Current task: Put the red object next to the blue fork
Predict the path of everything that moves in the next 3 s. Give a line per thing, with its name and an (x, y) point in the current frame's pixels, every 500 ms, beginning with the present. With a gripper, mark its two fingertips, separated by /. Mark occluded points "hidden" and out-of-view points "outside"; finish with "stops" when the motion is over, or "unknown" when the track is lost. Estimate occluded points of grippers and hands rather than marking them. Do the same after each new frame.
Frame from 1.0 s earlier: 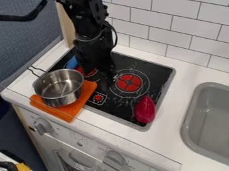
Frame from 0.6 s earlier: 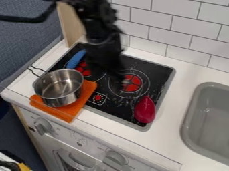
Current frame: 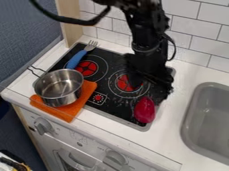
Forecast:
red pear-shaped toy: (145, 110) (146, 111) (148, 114) (125, 81) (110, 62) (104, 60) (98, 59)
black robot gripper: (133, 86)/(157, 102) (134, 108)/(158, 120) (137, 114)/(157, 124) (115, 81)/(134, 89) (99, 61)/(118, 67) (94, 60)/(112, 66) (88, 60)/(106, 64)

